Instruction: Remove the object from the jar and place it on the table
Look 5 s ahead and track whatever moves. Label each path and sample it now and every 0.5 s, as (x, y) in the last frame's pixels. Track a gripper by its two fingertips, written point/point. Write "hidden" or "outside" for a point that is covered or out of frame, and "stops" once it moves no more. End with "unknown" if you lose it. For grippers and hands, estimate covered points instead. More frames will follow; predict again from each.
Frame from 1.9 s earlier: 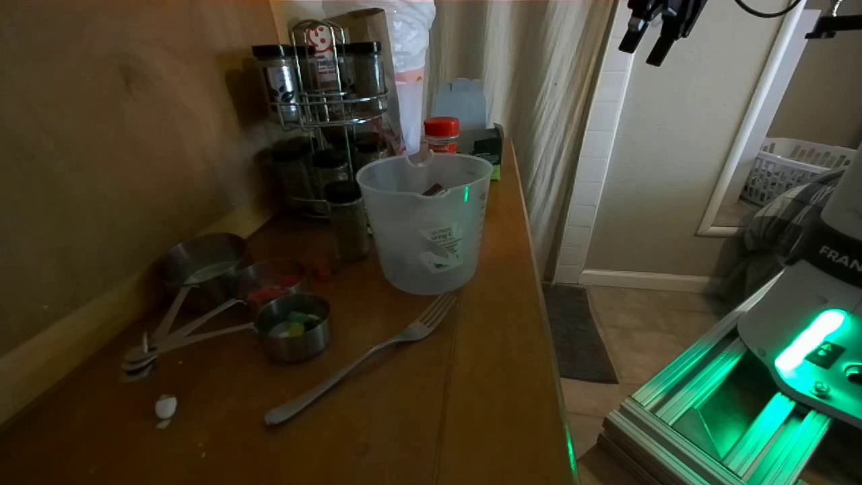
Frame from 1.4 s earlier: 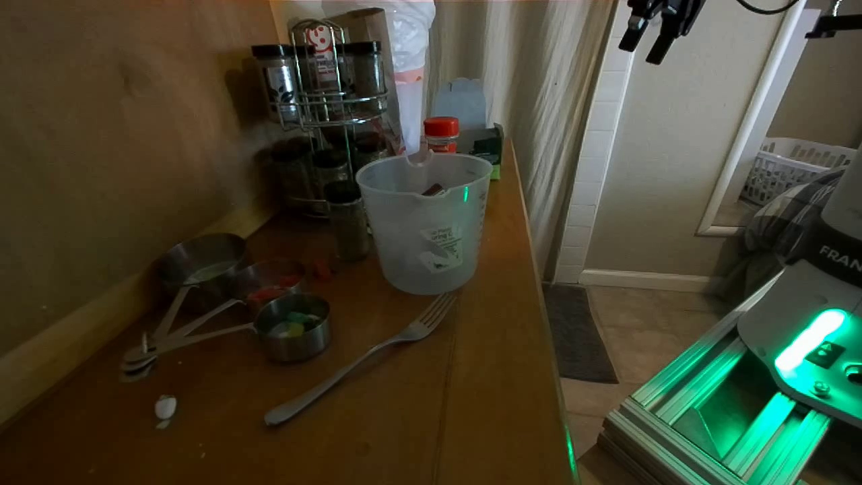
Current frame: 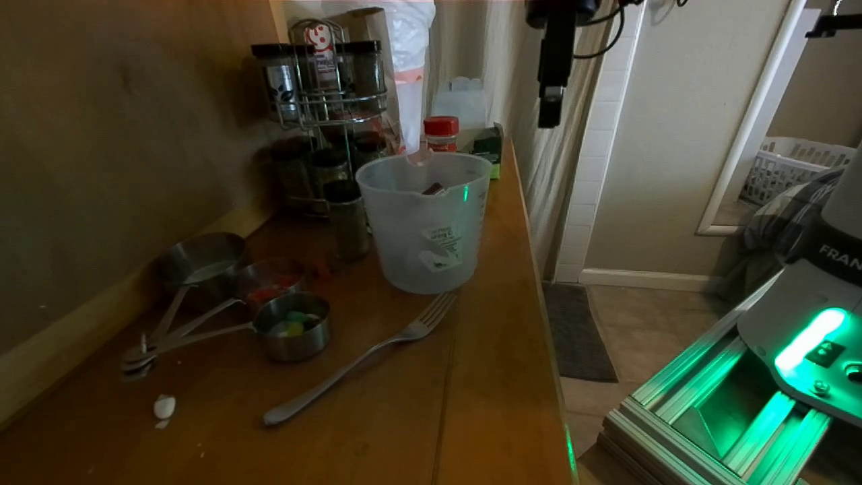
brown and white snack packet: (431, 228) (431, 228) (431, 228) (431, 228) (433, 231) (436, 236) (428, 238) (416, 237) (416, 237) (419, 244) (428, 252)
gripper: (547, 127)/(550, 126) (486, 122)/(491, 131) (451, 124)/(455, 136) (438, 161)/(442, 177) (446, 186)/(458, 205) (444, 203)/(458, 217) (439, 213)/(440, 214) (405, 155)/(405, 155) (400, 139)/(401, 139) (421, 188)/(428, 194) (417, 210)/(448, 223)

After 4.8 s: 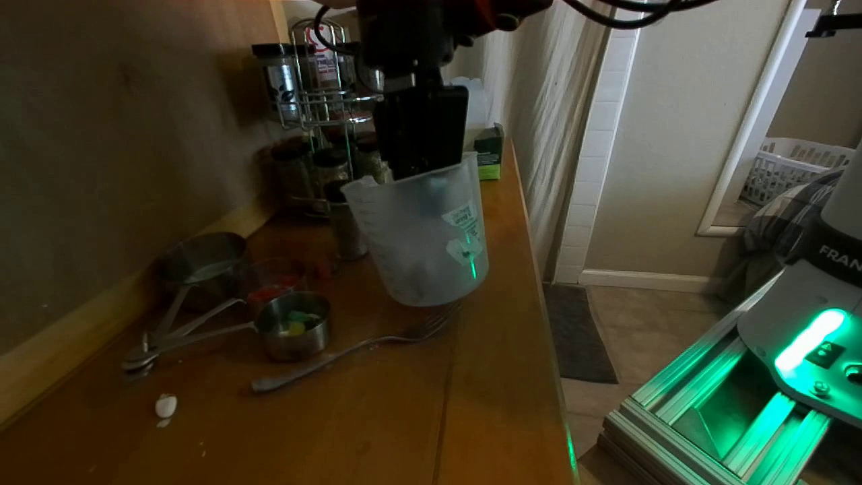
brown and white snack packet: (423, 256) (437, 247) (438, 234) (438, 239) (442, 236) (439, 224) (436, 215) (433, 224) (432, 233) stops
translucent plastic measuring jug: (420, 229) (442, 221) (442, 214) (446, 216) (451, 209) (450, 199) (451, 191) (445, 206) (440, 220) (438, 220) (431, 220)
gripper: (410, 206)/(433, 216) (435, 208)/(472, 222) (434, 183)/(470, 207) (422, 200)/(465, 213) (431, 209)/(461, 218) (431, 203)/(451, 212) (449, 176)/(457, 183) (443, 168)/(447, 174) (425, 184)/(430, 191) (419, 172)/(433, 189) (435, 196)/(478, 228)

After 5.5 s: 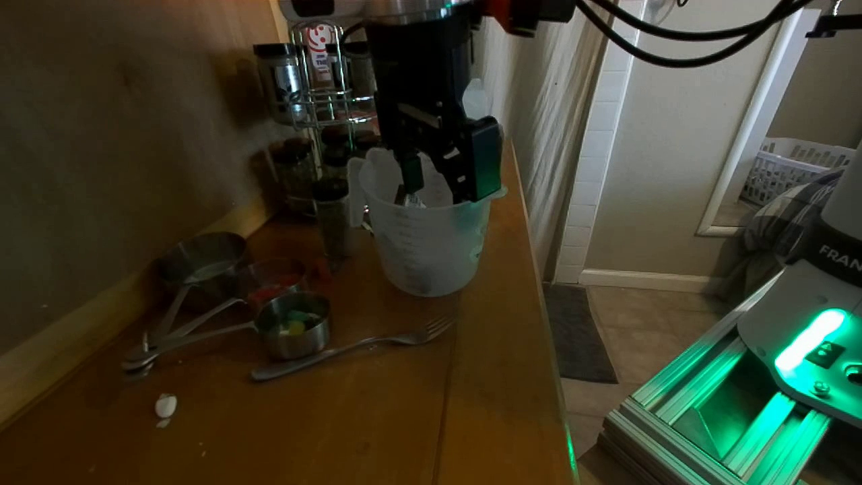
gripper: (417, 190)/(464, 223) (413, 199)/(442, 223) (430, 219)/(443, 226) (423, 186)/(437, 191) (437, 184)/(458, 186) (425, 176)/(475, 180) (405, 169)/(475, 175) (402, 200)/(462, 201) (397, 200)/(454, 200) (382, 189)/(427, 192) (389, 202)/(436, 208)

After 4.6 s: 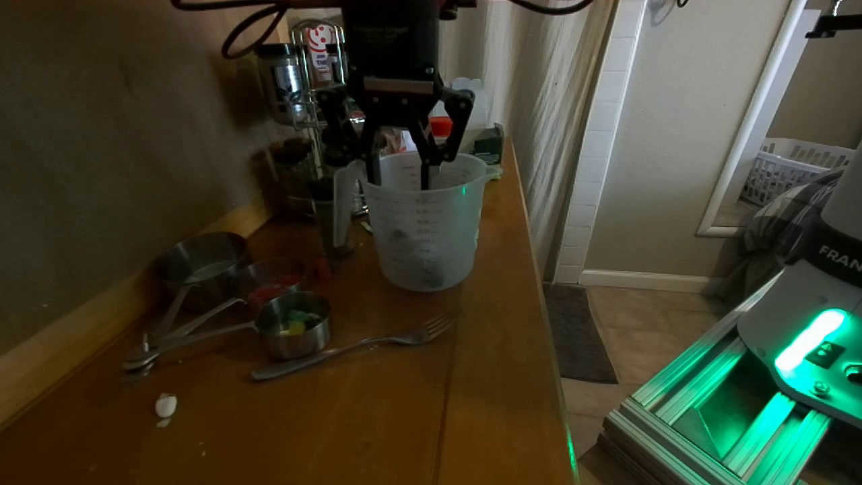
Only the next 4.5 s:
brown and white snack packet: (420, 243) (425, 240) (418, 243) (409, 240) (409, 158) (416, 86) (464, 85) (486, 64) (500, 106) (472, 133)
translucent plastic measuring jug: (420, 220) (420, 218) (412, 228) (404, 237) stops
gripper: (377, 188)/(424, 193) (395, 208)/(439, 214) (415, 231)/(423, 232) (410, 212)/(415, 213) (412, 135)/(417, 136) (428, 38)/(434, 41) (475, 60)/(480, 63) (497, 44)/(500, 46) (519, 99)/(521, 100) (483, 129)/(485, 131)

